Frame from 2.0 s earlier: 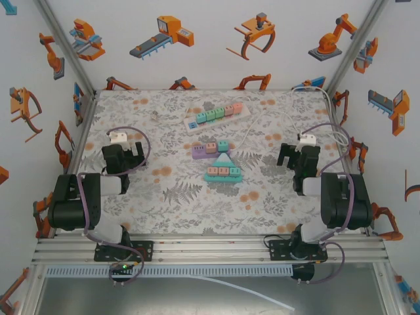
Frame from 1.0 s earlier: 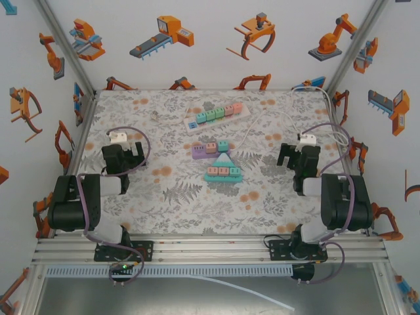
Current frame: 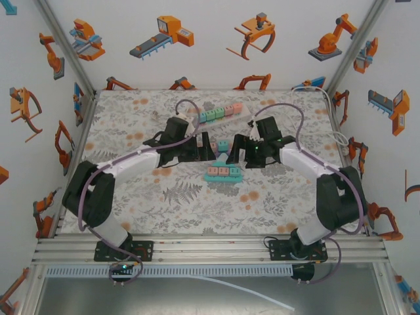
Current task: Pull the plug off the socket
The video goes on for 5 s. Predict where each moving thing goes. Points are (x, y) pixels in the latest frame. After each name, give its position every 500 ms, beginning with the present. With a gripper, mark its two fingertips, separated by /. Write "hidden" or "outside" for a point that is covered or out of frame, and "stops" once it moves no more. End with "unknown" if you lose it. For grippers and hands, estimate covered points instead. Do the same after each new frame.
teal triangular socket: (223, 170) (222, 177) (220, 183) (219, 188) (219, 188) (218, 188) (218, 188) (218, 188) (218, 188) (217, 187) (216, 184)
teal plug: (234, 172) (234, 179) (232, 185) (230, 190) (230, 190) (230, 190) (230, 190) (230, 190) (230, 188) (230, 179) (239, 164)
pink plug: (224, 171) (222, 178) (220, 185) (219, 190) (219, 190) (218, 190) (218, 190) (218, 190) (218, 190) (217, 189) (216, 185)
pink plug: (213, 171) (211, 178) (209, 185) (207, 190) (207, 190) (207, 190) (207, 190) (207, 190) (207, 190) (206, 189) (205, 187)
robot's left gripper: (197, 148)/(214, 147) (208, 165)/(219, 163) (198, 176)/(209, 174) (193, 163)/(207, 164) (195, 162)/(209, 164) (208, 164)/(221, 166) (210, 173)/(221, 174) (210, 175)/(220, 176) (210, 176)/(220, 177) (211, 175)/(221, 176) (206, 165)/(218, 168)
robot's right gripper: (230, 151)/(247, 156) (227, 163)/(237, 165) (226, 171)/(237, 173) (235, 157)/(250, 146) (225, 194)/(227, 177) (220, 195)/(220, 185) (219, 192)/(219, 185) (219, 192)/(219, 184) (219, 192)/(219, 184) (216, 181)/(217, 173) (235, 150)/(241, 147)

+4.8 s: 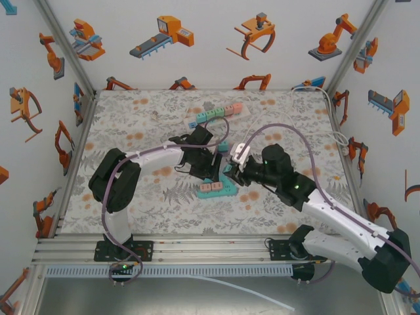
teal plug: (228, 170) (254, 156) (253, 165) (252, 174) (251, 182) (251, 182) (251, 182) hidden hidden hidden hidden
robot's left gripper: (209, 169)/(220, 172) (203, 155)/(220, 160) (192, 157)/(209, 165) (190, 158)/(208, 166) (187, 156)/(206, 163) (173, 154)/(194, 154) (165, 160)/(185, 156) (167, 165)/(187, 162) (190, 160)/(203, 158) (201, 168)/(211, 167) (201, 171)/(209, 171)
robot's right gripper: (221, 166)/(225, 159) (260, 139)/(265, 141) (257, 165)/(261, 169) (256, 168)/(260, 172) (260, 166)/(268, 173) (248, 153)/(258, 151) (211, 187)/(212, 173) (207, 190)/(206, 181) stops

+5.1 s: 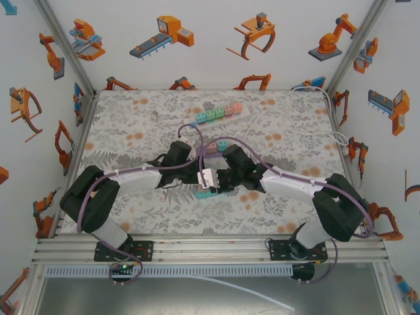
pink plug: hidden hidden hidden (215, 177) (227, 164) (248, 162) (269, 172) (267, 179) (268, 181) (270, 183) (270, 183)
robot's left gripper: (201, 171)/(209, 171) (202, 172)/(211, 172) (203, 171)/(212, 171) (201, 170)/(210, 170) (195, 163)/(207, 164) (195, 147)/(213, 151) (197, 151)/(212, 157) (196, 152)/(211, 158) (195, 153)/(210, 159) (190, 152)/(207, 157) (174, 152)/(194, 152)
robot's right gripper: (205, 189)/(205, 182) (206, 189)/(205, 182) (206, 187)/(206, 179) (202, 176)/(202, 168) (216, 156)/(220, 150) (257, 139)/(262, 140) (280, 160)/(283, 165) (276, 168)/(279, 173) (278, 171)/(282, 177) (287, 163)/(293, 172) (241, 149)/(250, 145)

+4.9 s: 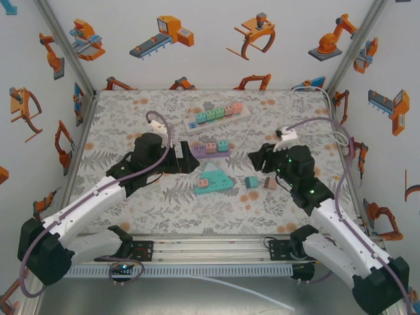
teal triangular socket: (213, 181) (213, 181) (213, 181) (211, 184) (209, 186) (210, 187) (210, 187) (210, 187) (207, 187) stops
pink plug: (203, 183) (203, 183) (202, 184) hidden hidden hidden (199, 193) hidden hidden (238, 157) (264, 172)
robot's left gripper: (176, 151)/(196, 152) (167, 155)/(187, 154) (163, 159)/(183, 157) (176, 165)/(189, 162) (188, 172)/(198, 169) (192, 177)/(199, 175) (196, 179)/(203, 178) (196, 178)/(203, 177) (189, 176)/(199, 176) (182, 167)/(199, 168) (188, 162)/(202, 168)
robot's right gripper: (254, 144)/(263, 142) (204, 180)/(206, 169) (195, 187)/(194, 179) (196, 196)/(194, 189) (197, 198)/(194, 191) (195, 197)/(193, 190) (195, 195)/(193, 188) (192, 196)/(190, 188) (196, 174)/(198, 166) (241, 143)/(246, 143) (273, 160)/(276, 164)

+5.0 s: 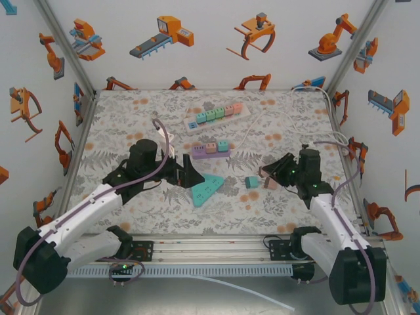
purple power strip: (211, 152) (211, 152) (211, 152) (211, 152) (211, 152) (211, 152) (210, 157) (210, 161) stops
teal plug: (222, 146) (222, 146) (222, 146) (222, 146) (222, 146) (223, 147) (223, 152) (223, 157) stops
pink plug: (211, 148) (211, 148) (211, 148) (211, 148) (211, 148) (211, 149) (210, 153) (210, 157) stops
robot's left gripper: (188, 162)/(202, 168) (188, 161)/(202, 167) (181, 158)/(197, 163) (165, 155)/(184, 157) (156, 157)/(177, 154) (175, 136)/(188, 132) (188, 141)/(198, 136) (188, 155)/(195, 151) (183, 153)/(192, 149) (183, 136)/(193, 134) (186, 140)/(197, 138)
robot's right gripper: (273, 160)/(276, 164) (277, 162)/(280, 168) (280, 163)/(285, 172) (282, 142)/(291, 147) (230, 144)/(237, 134) (215, 112)/(224, 110) (222, 132)/(231, 134) (224, 144)/(232, 148) (226, 129)/(237, 131) (215, 138)/(222, 129) (213, 161)/(214, 150)

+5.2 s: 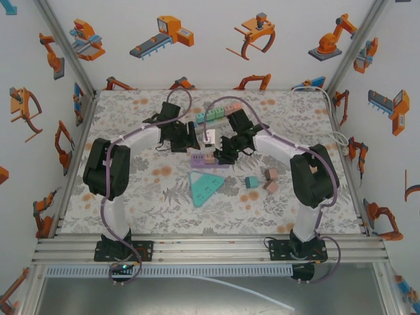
teal plug: (223, 158) (223, 157) (222, 156) (222, 154) (227, 149) (244, 154) (245, 164) (248, 167) stops
robot's left gripper: (188, 142)/(199, 139) (189, 151)/(199, 148) (190, 152)/(199, 150) (189, 152)/(199, 150) (181, 152)/(192, 149) (174, 141)/(192, 139) (169, 150)/(186, 155) (169, 151)/(186, 155) (167, 150)/(185, 154) (161, 153)/(181, 152) (163, 151)/(182, 146)
robot's right gripper: (212, 160)/(212, 152) (211, 159)/(211, 153) (211, 158)/(211, 152) (209, 153)/(210, 147) (221, 134)/(224, 130) (247, 139)/(252, 142) (250, 150)/(254, 154) (252, 153)/(258, 157) (256, 155)/(265, 160) (249, 130)/(260, 129) (205, 154)/(207, 141)

